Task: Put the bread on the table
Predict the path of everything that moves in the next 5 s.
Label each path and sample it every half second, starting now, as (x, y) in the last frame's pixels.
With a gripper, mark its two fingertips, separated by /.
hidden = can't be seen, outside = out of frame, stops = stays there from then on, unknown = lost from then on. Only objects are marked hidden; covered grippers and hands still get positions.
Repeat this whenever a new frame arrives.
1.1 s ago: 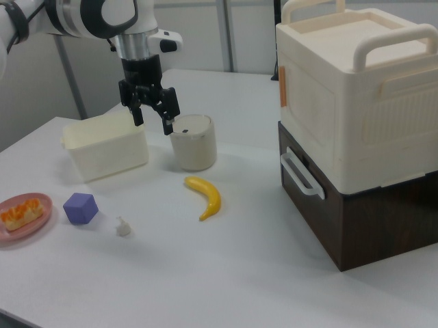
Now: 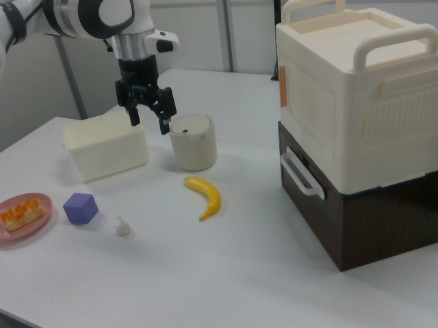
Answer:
bread with orange topping: (22, 215) (22, 215) (22, 215) (22, 215) (22, 215) (22, 215) (22, 215) (22, 215) (22, 215) (22, 212) (25, 188)
black robot gripper: (136, 125)/(165, 133) (136, 125)/(165, 133) (136, 125)/(165, 133) (118, 128)/(146, 136) (88, 134)/(113, 141) (58, 143)/(80, 152) (29, 163)/(48, 175) (18, 179)/(36, 192) (16, 195)/(33, 207) (15, 206)/(30, 218) (19, 182)/(34, 193)

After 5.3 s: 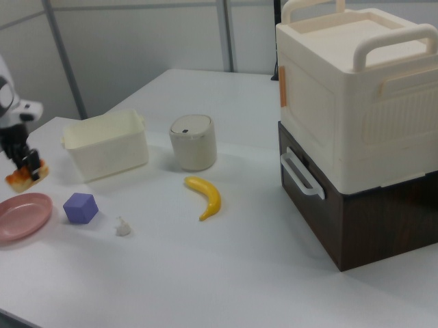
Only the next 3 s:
bread with orange topping: (27, 176) (103, 192) (175, 207) (183, 214) (187, 218) stops
black robot gripper: (21, 169)/(36, 180) (80, 172)/(96, 181) (137, 174)/(153, 183) (132, 163)/(152, 172) (130, 153)/(153, 162) (131, 144)/(156, 153) (131, 135)/(160, 143)

